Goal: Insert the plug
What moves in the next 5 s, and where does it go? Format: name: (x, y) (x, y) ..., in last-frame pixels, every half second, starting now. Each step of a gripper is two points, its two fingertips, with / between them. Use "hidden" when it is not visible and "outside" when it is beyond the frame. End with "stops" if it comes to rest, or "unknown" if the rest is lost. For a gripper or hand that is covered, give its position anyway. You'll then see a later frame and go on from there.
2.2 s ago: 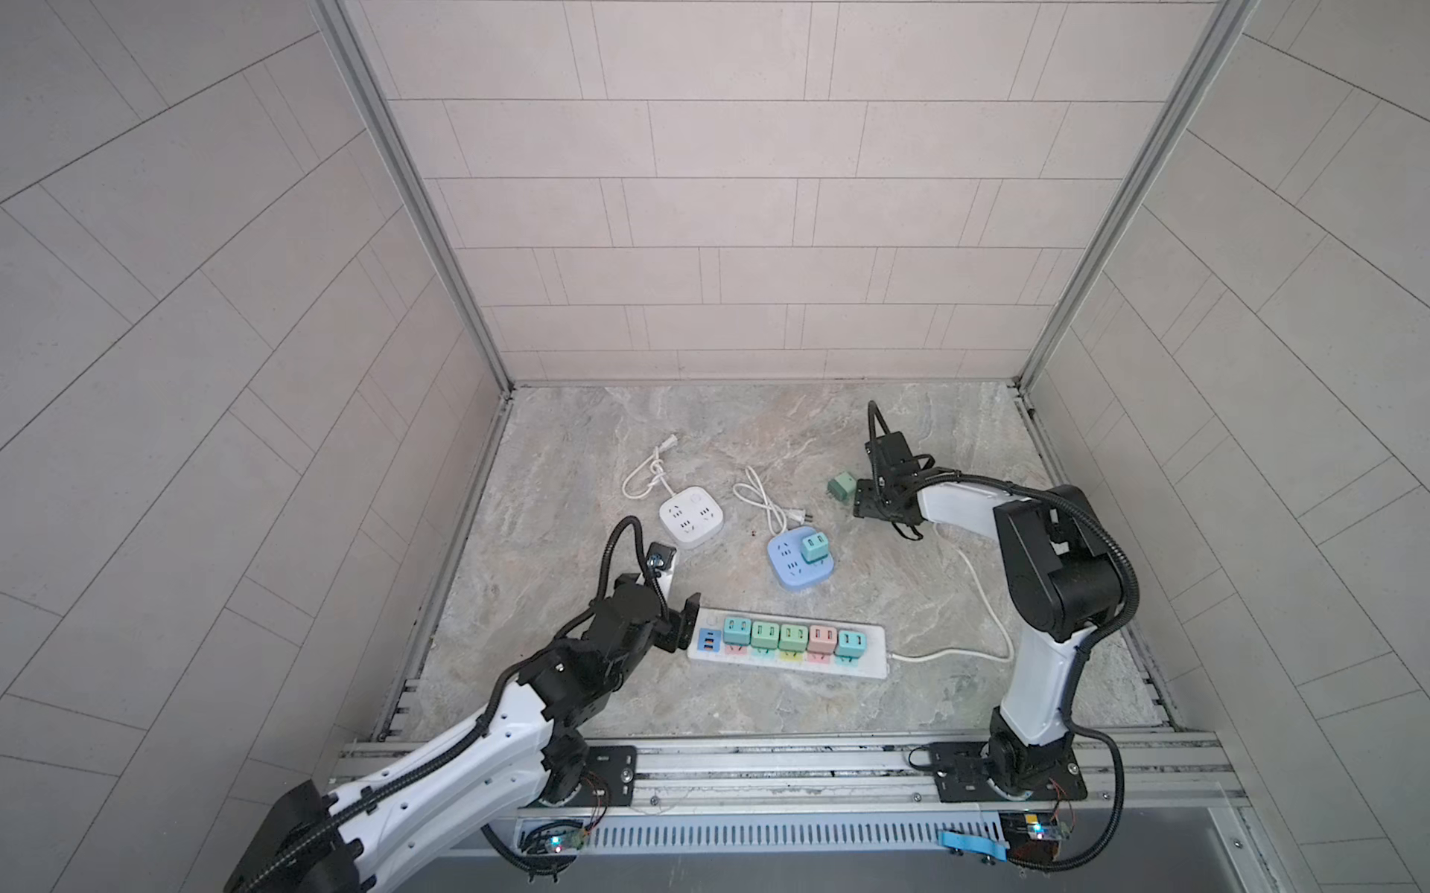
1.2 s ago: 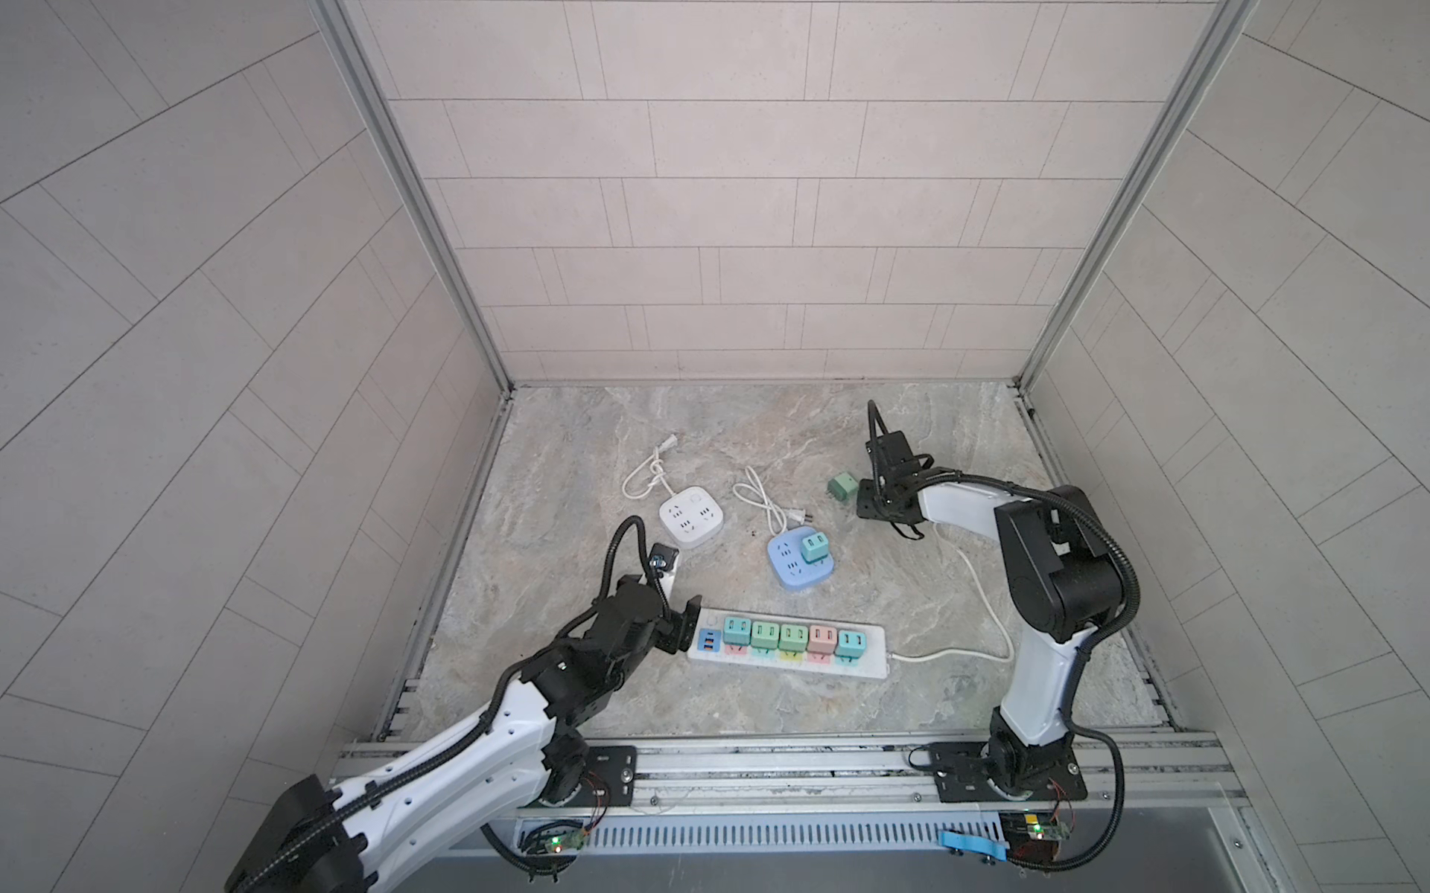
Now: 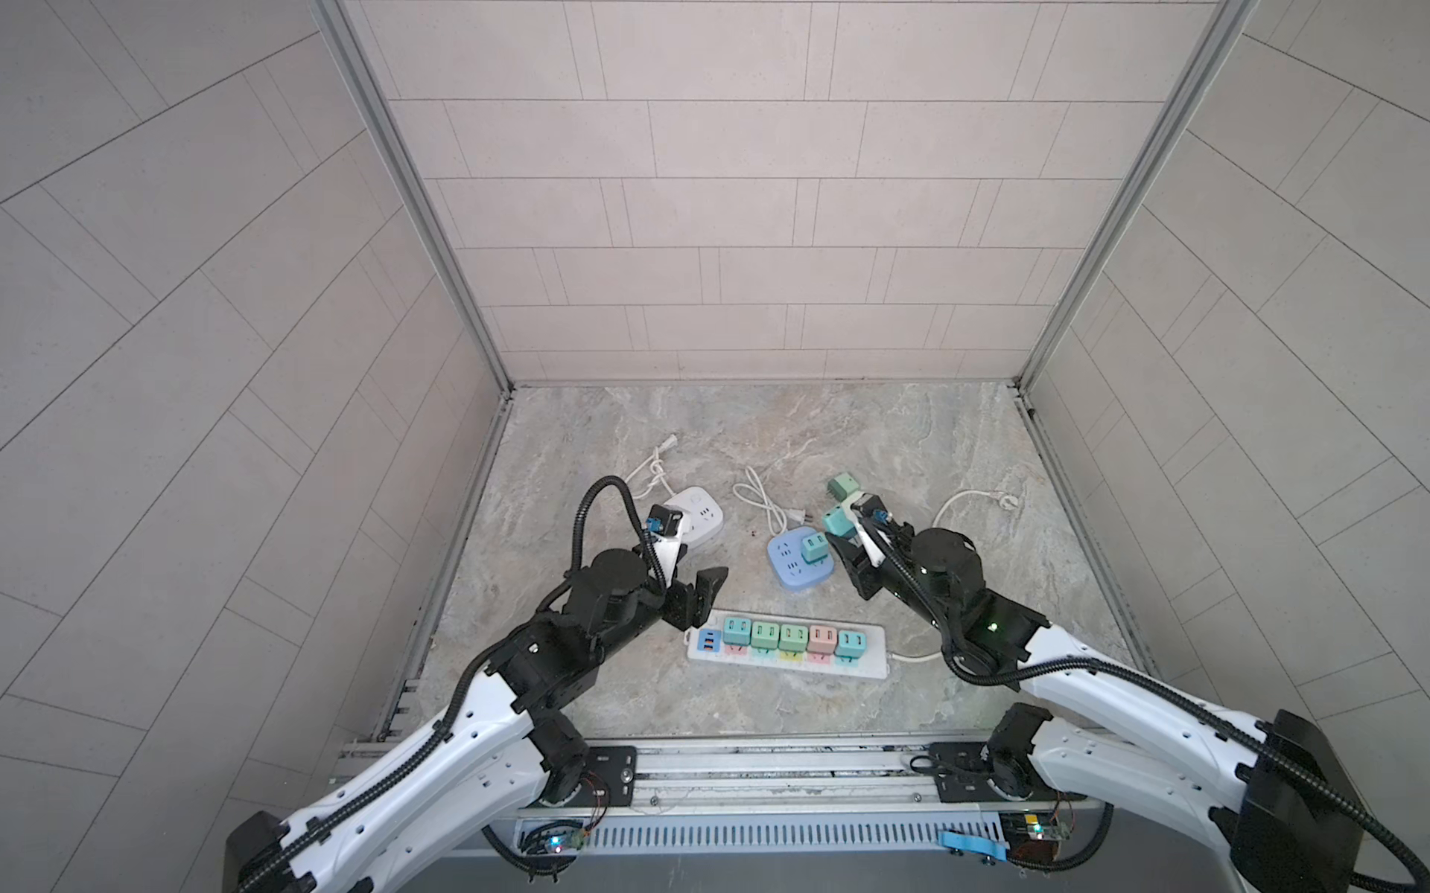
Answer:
teal plug adapter: (838, 522) (816, 563) (802, 593) (800, 591) (799, 588) (797, 589) (791, 585) (775, 569) hidden hidden hidden
left gripper: (668, 549)/(728, 567) (729, 547)/(767, 574) (768, 560)/(798, 593) (784, 569)/(804, 600) (793, 573)/(803, 600) (797, 578)/(799, 605) (790, 574)/(796, 600) (772, 559)/(788, 581) (759, 565)/(777, 582) (757, 569)/(777, 581) (777, 568)/(802, 557)
right gripper: (829, 534)/(851, 513) (813, 578)/(826, 548) (802, 611)/(806, 576) (800, 608)/(803, 573) (799, 603)/(802, 568) (797, 604)/(795, 571) (801, 597)/(809, 558) (827, 576)/(868, 518) (889, 538)/(944, 514) (929, 511)/(991, 511) (922, 509)/(984, 512)

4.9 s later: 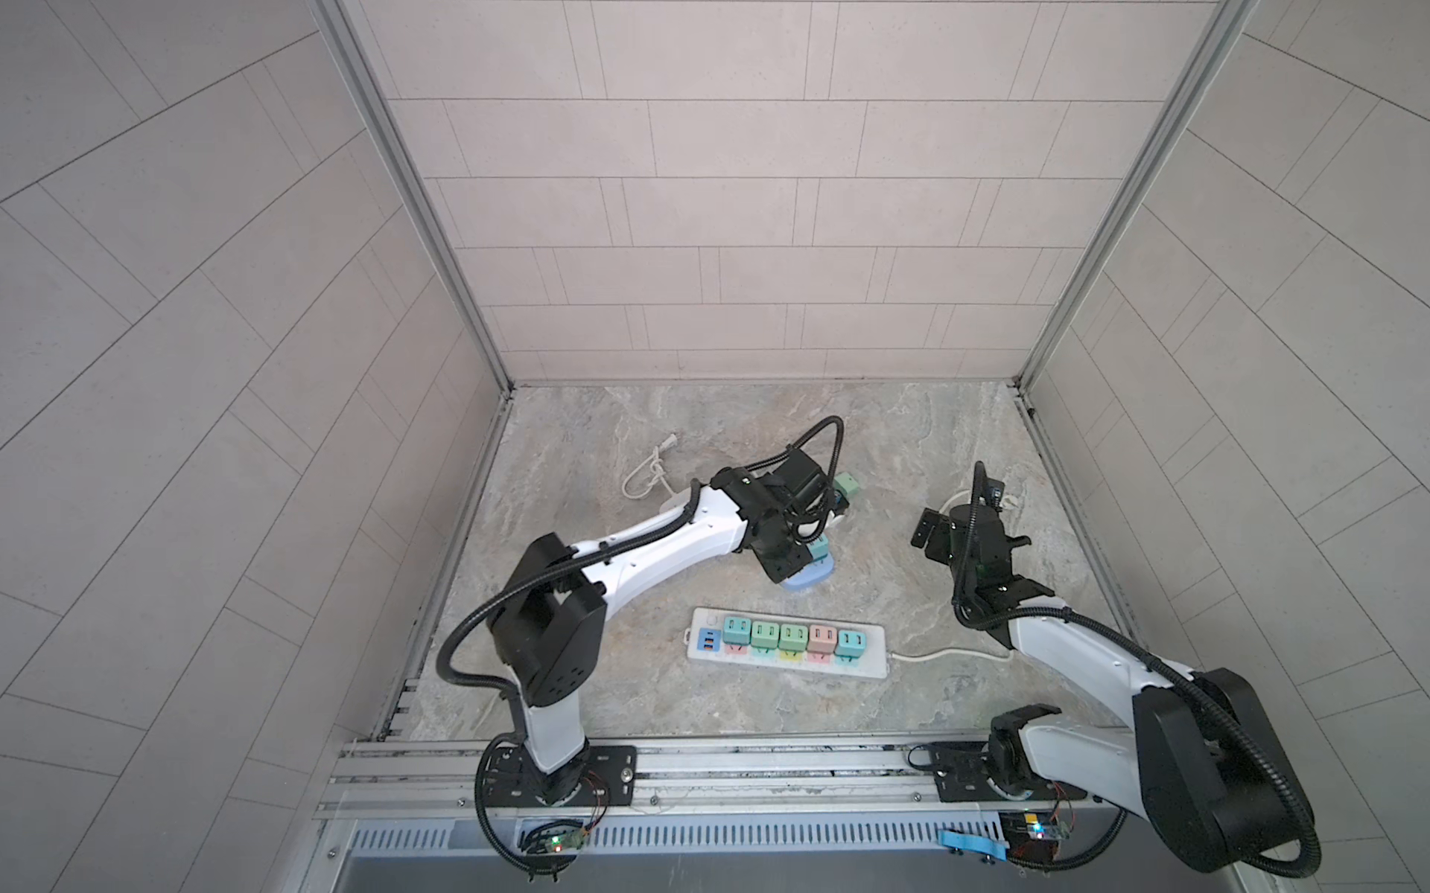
right gripper: (923, 509)/(985, 511) (918, 511)/(981, 513) (916, 509)/(979, 511) (911, 507)/(973, 511) (906, 509)/(969, 511) (902, 507)/(965, 511) stops

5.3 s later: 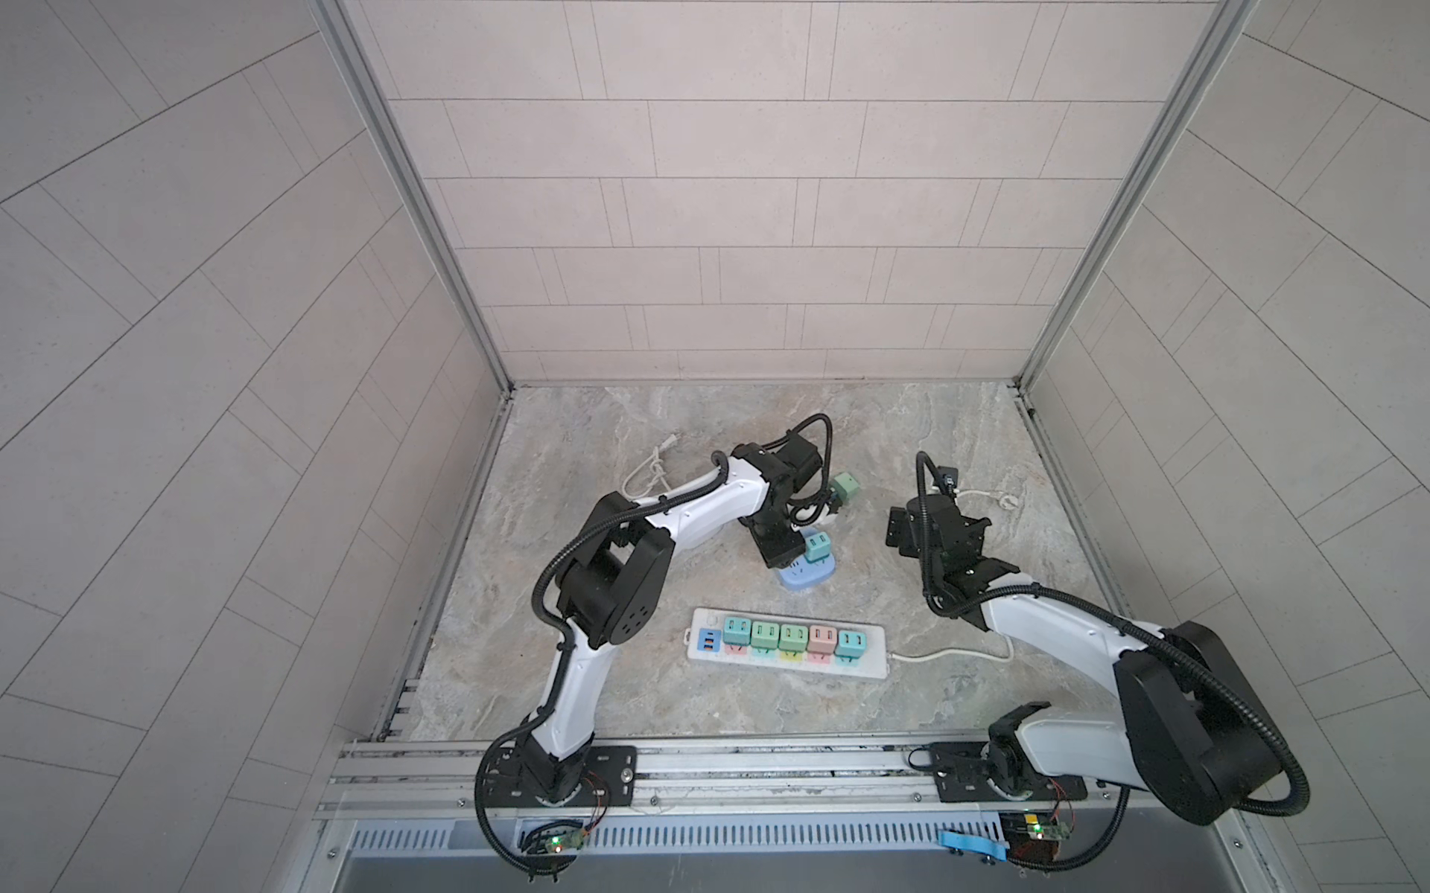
left gripper: (773, 560)/(800, 547) (773, 557)/(800, 544) (773, 553)/(800, 540) (773, 554)/(800, 541) (762, 559)/(792, 547) (706, 564)/(750, 556) (650, 570)/(708, 566) (609, 575)/(677, 575) (622, 577)/(684, 579) stops
right gripper: (891, 509)/(954, 511) (891, 509)/(954, 511) (891, 509)/(954, 511) (891, 509)/(954, 511) (888, 507)/(949, 509) (872, 497)/(925, 495) (855, 486)/(900, 482) (838, 478)/(876, 472) (820, 480)/(860, 480) (824, 490)/(860, 487) (832, 495)/(859, 488)

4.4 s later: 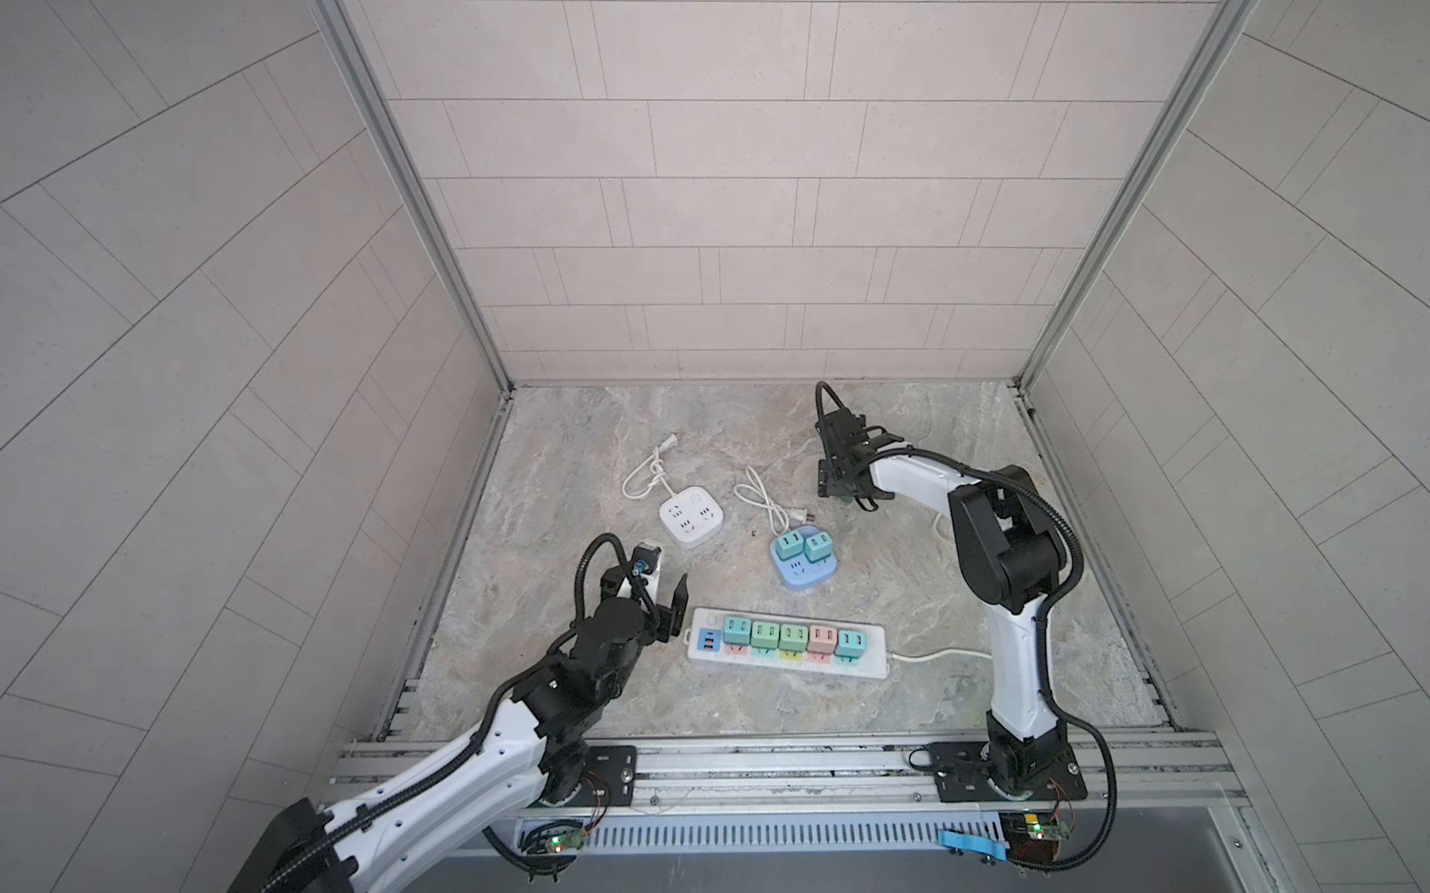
green plug adapter: hidden hidden hidden hidden (885, 513) (838, 558) (811, 584) (809, 590) (808, 594) (807, 594) hidden
left gripper: (623, 574)/(686, 574) (623, 574)/(686, 574) (623, 574)/(686, 574) (639, 558)/(704, 569) (695, 540)/(742, 567) (745, 551)/(779, 581) (781, 565)/(805, 598) (797, 575)/(814, 605) (801, 580)/(815, 605) (771, 573)/(787, 594) (699, 556)/(722, 565)
right gripper: (822, 489)/(860, 487) (831, 496)/(858, 489) (836, 493)/(862, 487) (862, 502)/(887, 498) (871, 518)/(898, 509) (829, 568)/(848, 546) (807, 599)/(816, 569) (806, 605)/(809, 574) (799, 617)/(809, 572) (820, 600)/(850, 548) (891, 531)/(954, 511)

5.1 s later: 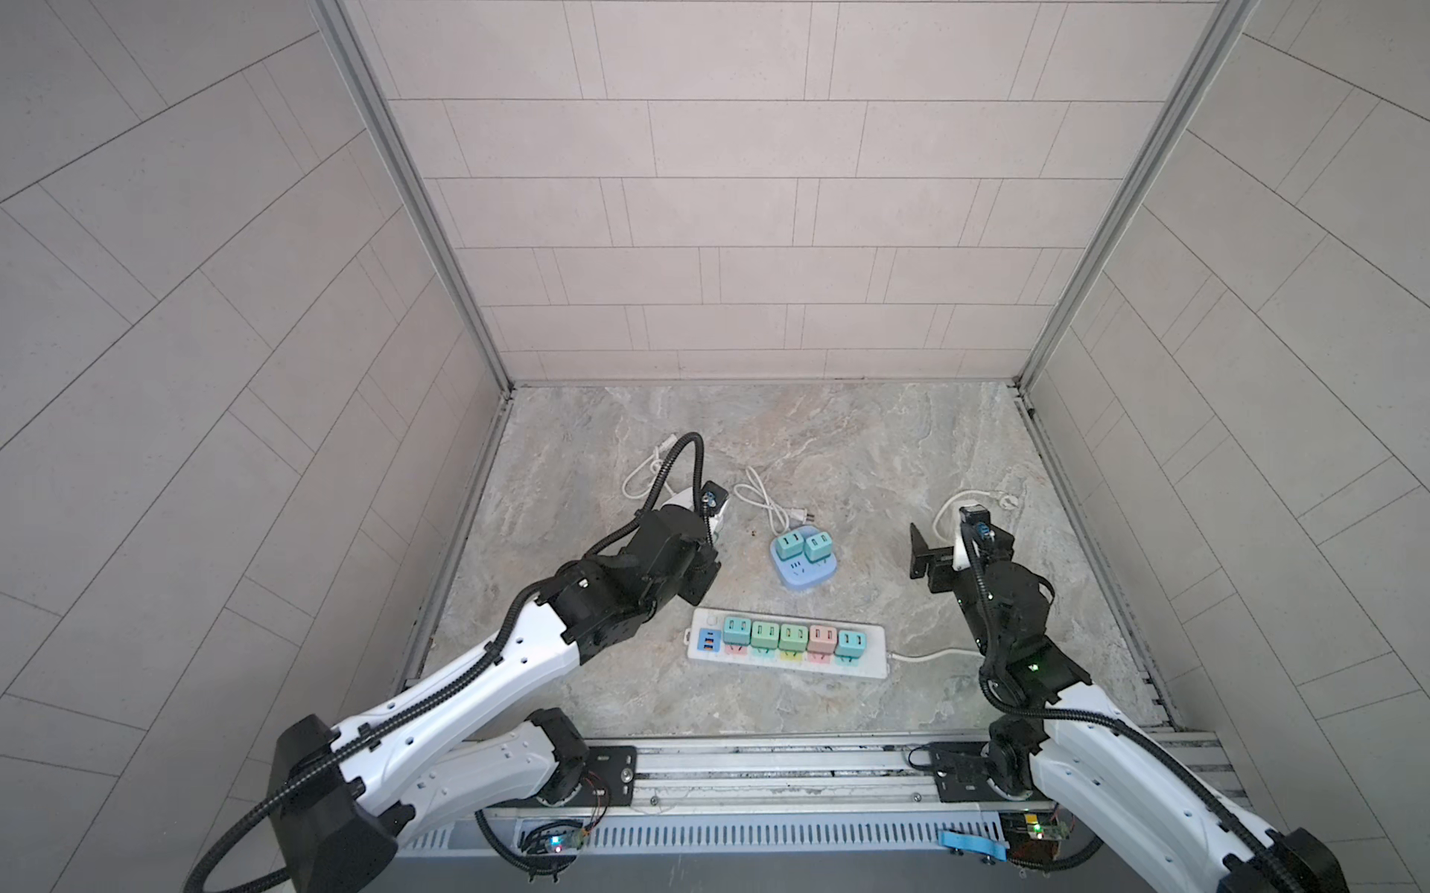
white square power socket: (690, 518) (690, 518) (690, 518) (690, 518) (690, 518) (690, 518) (690, 518) (690, 518) (695, 521) (709, 536) (729, 558)
left gripper: (697, 554)/(719, 563) (675, 542)/(699, 549) (688, 516)/(713, 527) (690, 525)/(715, 534) (692, 513)/(715, 523) (694, 500)/(717, 513) (694, 497)/(716, 511) (693, 496)/(715, 511) (696, 499)/(718, 514) (710, 520)/(733, 526) (731, 554)/(755, 543)
right gripper: (912, 522)/(979, 511) (941, 527)/(1005, 527) (923, 511)/(985, 513) (917, 513)/(980, 515) stops

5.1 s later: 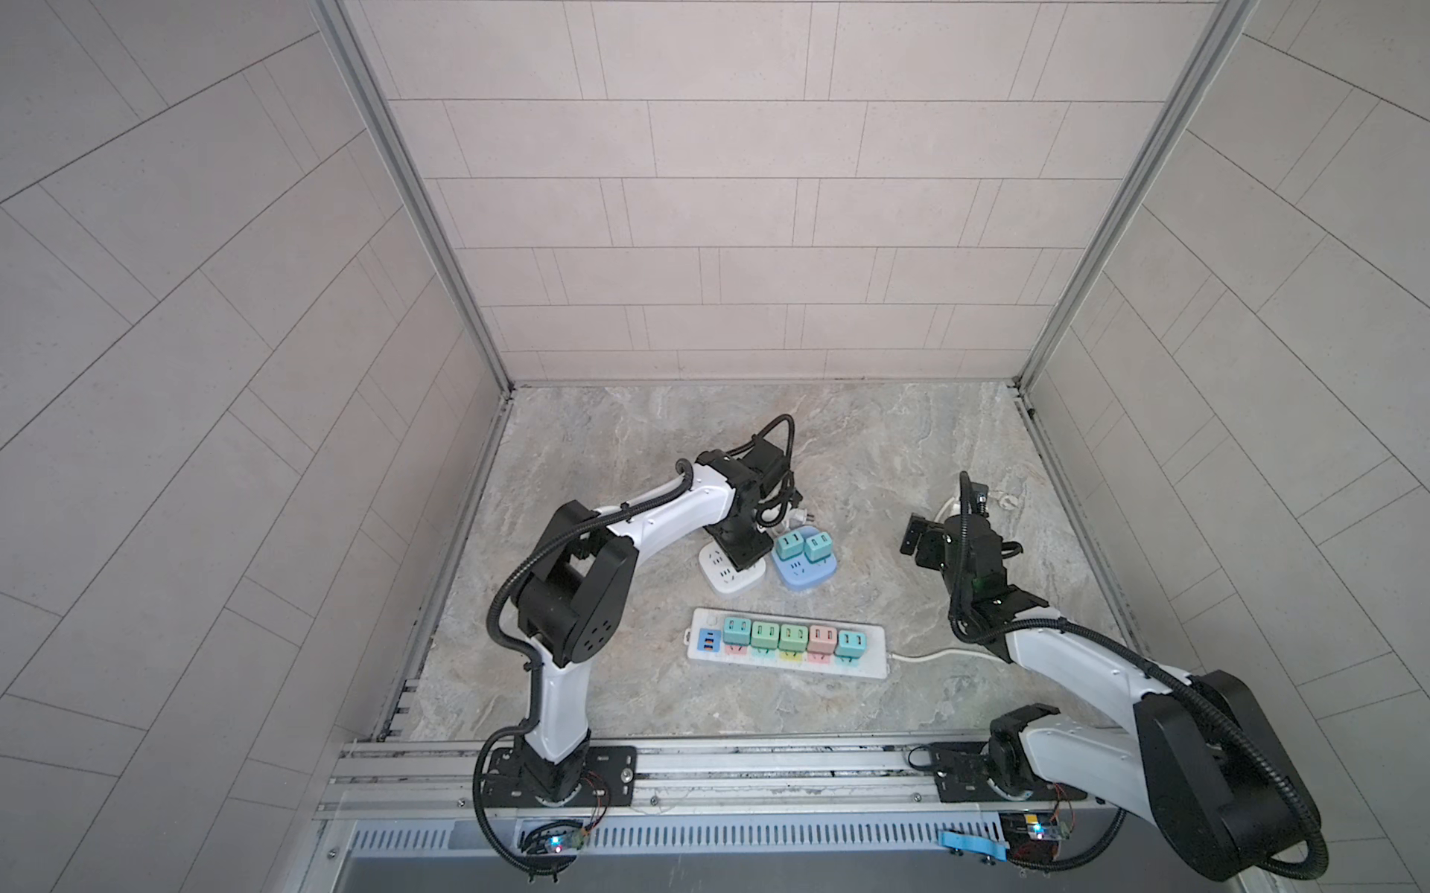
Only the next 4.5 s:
left gripper: (735, 560)/(760, 547) (658, 524)/(705, 518) (569, 517)/(627, 514) (550, 515)/(609, 511) (561, 496)/(617, 491) stops
right gripper: (912, 516)/(974, 516) (942, 508)/(1006, 510) (978, 505)/(1044, 508) (961, 520)/(1025, 517) (929, 518)/(990, 513) (914, 516)/(974, 511) (916, 511)/(976, 507) stops

